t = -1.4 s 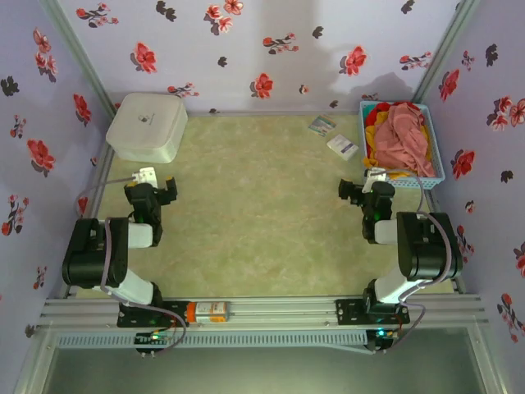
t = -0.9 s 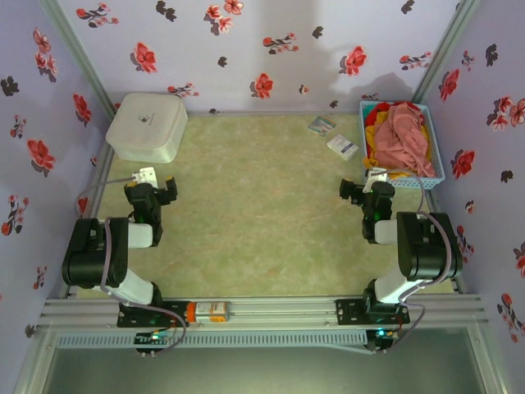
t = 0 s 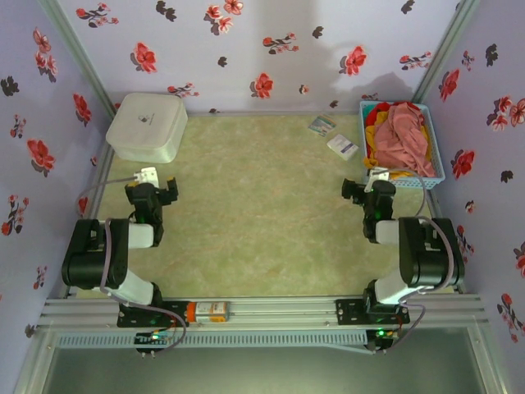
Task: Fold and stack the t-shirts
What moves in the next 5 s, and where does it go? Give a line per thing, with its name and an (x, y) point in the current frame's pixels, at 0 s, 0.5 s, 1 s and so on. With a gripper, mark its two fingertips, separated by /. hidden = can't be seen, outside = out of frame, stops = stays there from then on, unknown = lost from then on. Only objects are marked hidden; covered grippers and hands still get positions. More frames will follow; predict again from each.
salmon pink t-shirt: (402, 141) (402, 141) (401, 141) (401, 141) (402, 146) (379, 169) (282, 208) (234, 229) (231, 230) (231, 229) (233, 222)
robot's left gripper: (139, 183)/(168, 178) (140, 164)/(166, 158) (163, 183)/(185, 178) (167, 199)/(189, 193) (169, 200)/(190, 194) (179, 197)/(199, 191) (170, 183)/(190, 175) (162, 188)/(182, 178) (179, 207)/(198, 198) (193, 219)/(207, 210) (197, 201)/(197, 201)
robot's right gripper: (351, 180)/(378, 184) (375, 152)/(401, 167) (389, 150)/(407, 165) (391, 148)/(400, 157) (400, 155)/(400, 155) (386, 143)/(386, 143) (277, 161)/(277, 161) (217, 209)/(237, 196) (252, 181)/(276, 179) (252, 198)/(262, 201) (269, 197)/(269, 197)

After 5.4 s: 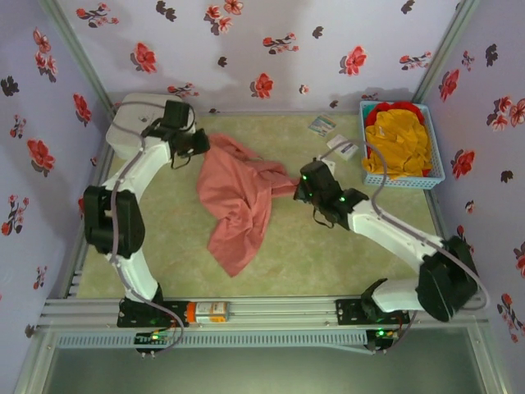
salmon pink t-shirt: (241, 196) (265, 198) (275, 199) (276, 199) (275, 197) (273, 194) (270, 193) (267, 194) (261, 196) stops
robot's left gripper: (203, 146)/(206, 146) (218, 182)/(235, 181) (257, 210)/(273, 214) (280, 214)/(294, 219) (270, 217)/(270, 217) (227, 197)/(227, 197) (209, 197)/(209, 197) (196, 196)/(198, 197) (194, 182)/(206, 189) (250, 167)/(258, 174) (266, 165)/(272, 171)
robot's right gripper: (306, 185)/(306, 185) (321, 193)/(348, 200) (319, 187)/(347, 195) (325, 191)/(352, 202) (323, 192)/(348, 203) (320, 197)/(346, 208) (320, 197)/(345, 206) (304, 161)/(329, 169) (307, 178)/(333, 185) (318, 193)/(344, 200) (321, 197)/(347, 205)

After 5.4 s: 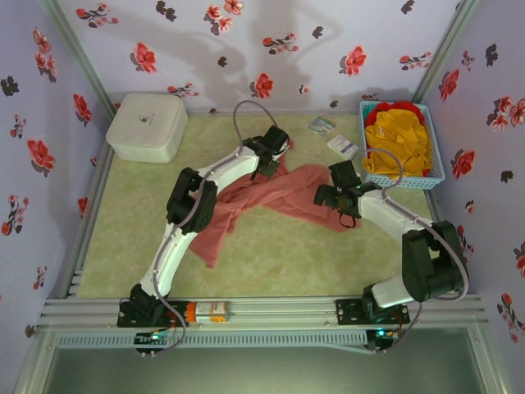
salmon pink t-shirt: (261, 196) (261, 196) (261, 196) (261, 196) (261, 197) (261, 203) (266, 213) (267, 215) (266, 215) (266, 214) (259, 220)
robot's left gripper: (263, 164)/(265, 165) (265, 158)/(265, 158) (264, 159)/(272, 167) (262, 164)/(266, 167) (262, 164)/(262, 164) (256, 172)/(256, 172) (227, 220)/(239, 229) (246, 198)/(262, 207) (263, 203)/(278, 212) (259, 197)/(259, 197) (244, 192)/(245, 192)
robot's right gripper: (323, 198)/(349, 207) (326, 196)/(351, 206) (327, 194)/(352, 204) (329, 196)/(355, 207) (330, 196)/(355, 206) (332, 195)/(357, 206) (329, 191)/(353, 203) (317, 170)/(335, 179) (321, 175)/(322, 175) (330, 172)/(330, 172) (325, 222)/(325, 222)

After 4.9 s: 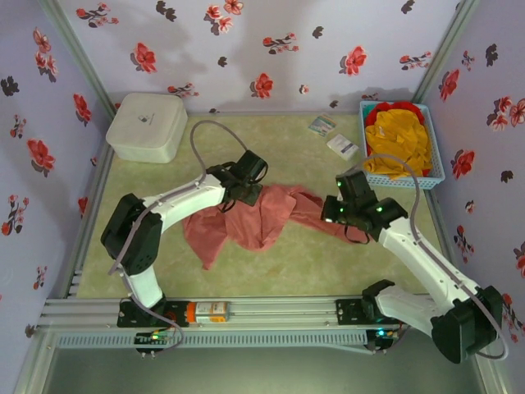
salmon pink t-shirt: (260, 218) (255, 224) (259, 225) (265, 224) (264, 204) (261, 180) (259, 177) (259, 177) (258, 177) (250, 184) (245, 190)
robot's left gripper: (247, 190)/(247, 190) (228, 199)/(240, 204) (208, 209)/(229, 213) (215, 200)/(217, 200) (210, 170)/(210, 170) (200, 144)/(211, 148) (236, 170)/(250, 175) (257, 188)/(268, 193) (254, 186)/(254, 186) (220, 192)/(220, 192) (205, 213)/(205, 213)
robot's right gripper: (327, 209)/(327, 209) (319, 259)/(331, 263) (327, 222)/(354, 234) (341, 224)/(360, 235) (344, 213)/(344, 213) (354, 171)/(370, 178) (344, 188)/(369, 200) (340, 192)/(365, 203) (336, 196)/(360, 207) (341, 190)/(364, 201) (337, 208)/(356, 219)

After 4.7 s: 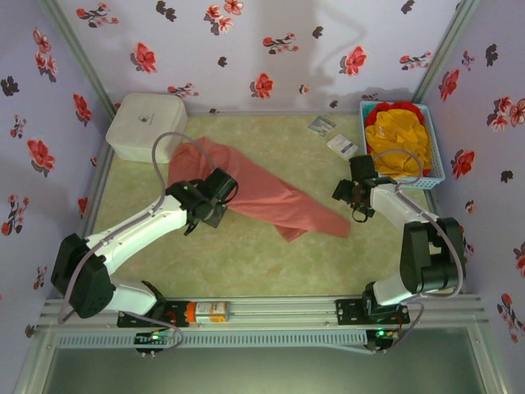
salmon pink t-shirt: (245, 189) (245, 191) (244, 193) (243, 193) (242, 193) (242, 194) (241, 194) (238, 195) (234, 196) (218, 199) (214, 205)
robot's left gripper: (207, 208)/(207, 208) (205, 213)/(205, 213) (206, 211)/(206, 211) (200, 214)/(205, 216) (198, 233)/(211, 237) (201, 234)/(214, 234) (202, 231)/(202, 231) (172, 207)/(172, 207) (148, 214)/(150, 214) (134, 210)/(134, 210) (115, 207)/(125, 208)
robot's right gripper: (341, 195)/(363, 206) (336, 219)/(355, 231) (329, 235)/(336, 240) (349, 229)/(349, 229) (350, 230)/(350, 230) (351, 230)/(351, 230) (352, 226)/(352, 226) (344, 212)/(344, 212) (333, 213)/(333, 213) (279, 249)/(279, 249) (266, 265)/(277, 259)

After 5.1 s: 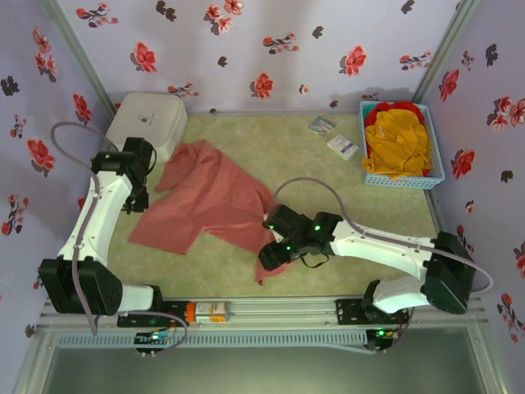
salmon pink t-shirt: (213, 207) (215, 208) (216, 209) (215, 209) (214, 209) (216, 209) (233, 209) (243, 209) stops
robot's left gripper: (114, 208)/(130, 208) (187, 216)/(203, 216) (237, 230)/(252, 233) (240, 233)/(240, 233) (231, 225)/(231, 225) (223, 221)/(223, 221) (244, 222)/(244, 222) (232, 217)/(246, 216) (207, 155)/(222, 152) (217, 157)/(231, 156) (224, 145)/(224, 145)
robot's right gripper: (266, 260)/(283, 252) (301, 224)/(321, 227) (298, 230)/(316, 237) (288, 226)/(303, 233) (270, 235)/(284, 240) (279, 249)/(279, 249) (328, 203)/(328, 203) (331, 219)/(332, 219) (317, 224)/(337, 225) (318, 219)/(334, 219) (327, 194)/(327, 194)

